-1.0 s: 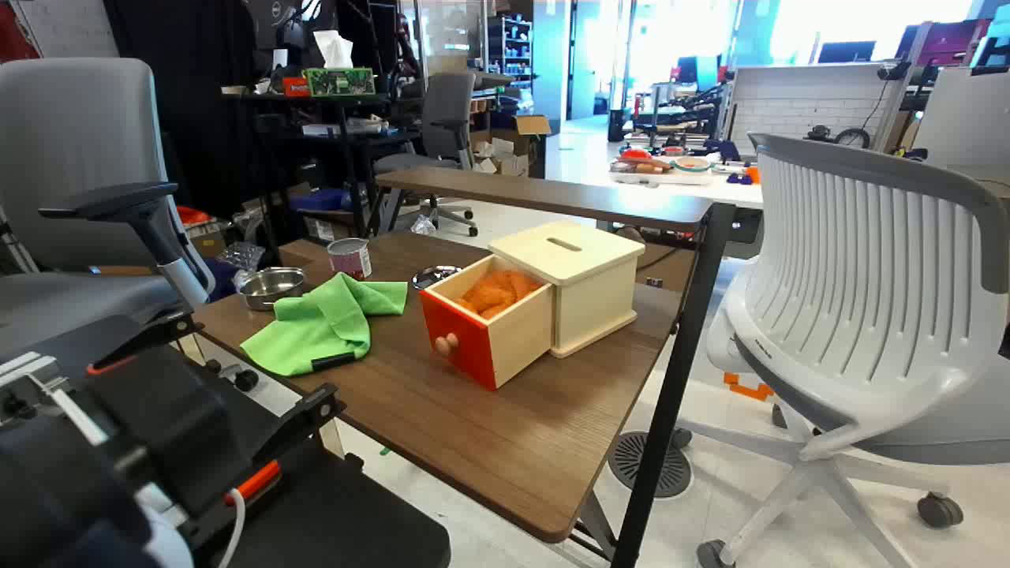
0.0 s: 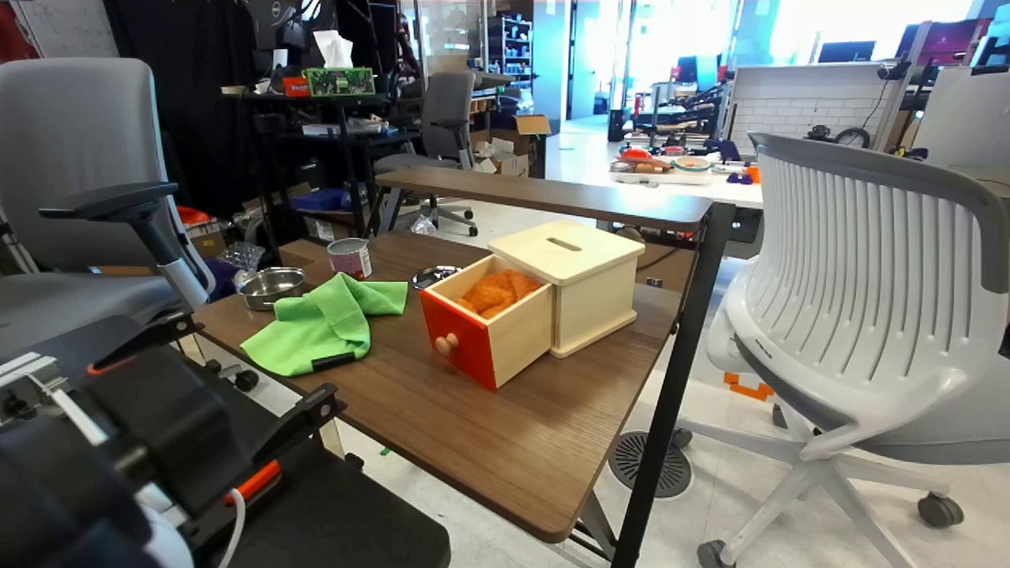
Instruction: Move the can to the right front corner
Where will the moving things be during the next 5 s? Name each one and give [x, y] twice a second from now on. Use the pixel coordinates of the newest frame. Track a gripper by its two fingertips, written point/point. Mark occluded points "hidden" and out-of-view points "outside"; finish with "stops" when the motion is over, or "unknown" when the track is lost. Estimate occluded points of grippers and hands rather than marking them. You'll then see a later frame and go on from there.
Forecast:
purple tin can: [349, 259] [349, 259] [349, 259] [349, 259] [352, 255] [354, 249] [350, 191] [402, 157] [450, 248] [498, 338] [536, 407]
gripper: [226, 4]/[192, 4] [277, 151]/[243, 139] [323, 229]/[295, 215] [355, 245]/[329, 231] [363, 259]/[342, 248] [370, 249]/[350, 240] [361, 187]/[337, 182] [432, 143]/[399, 144] [528, 203]/[472, 197] [545, 331]/[488, 305] [579, 432]/[522, 391]

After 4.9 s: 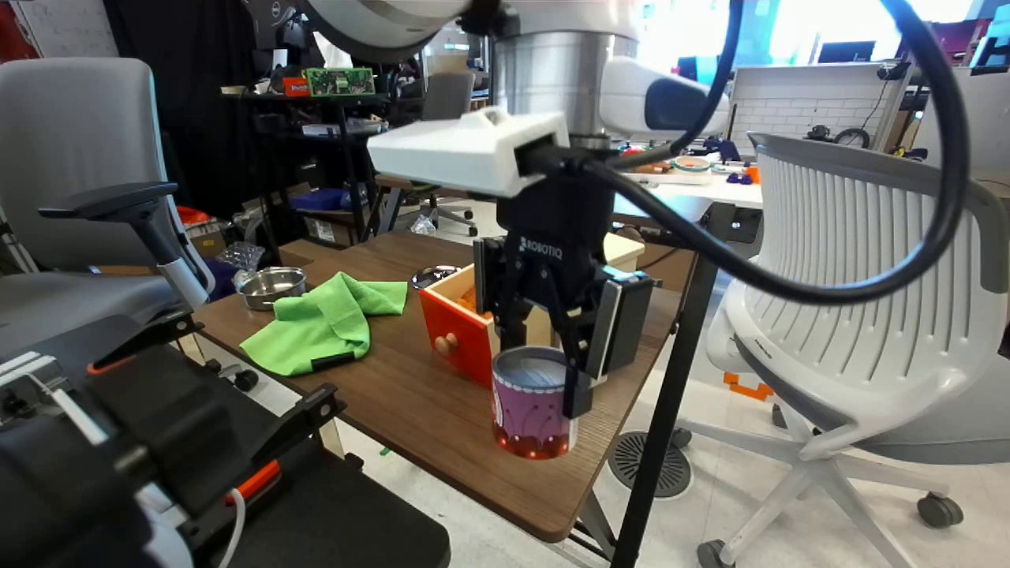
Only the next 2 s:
purple tin can: [533, 404] [542, 417] [551, 430] [559, 440] [559, 440]
gripper: [573, 412]/[515, 374] [589, 459]/[540, 415] [596, 459]/[543, 407] [597, 434]/[547, 380] [576, 258]/[523, 222]

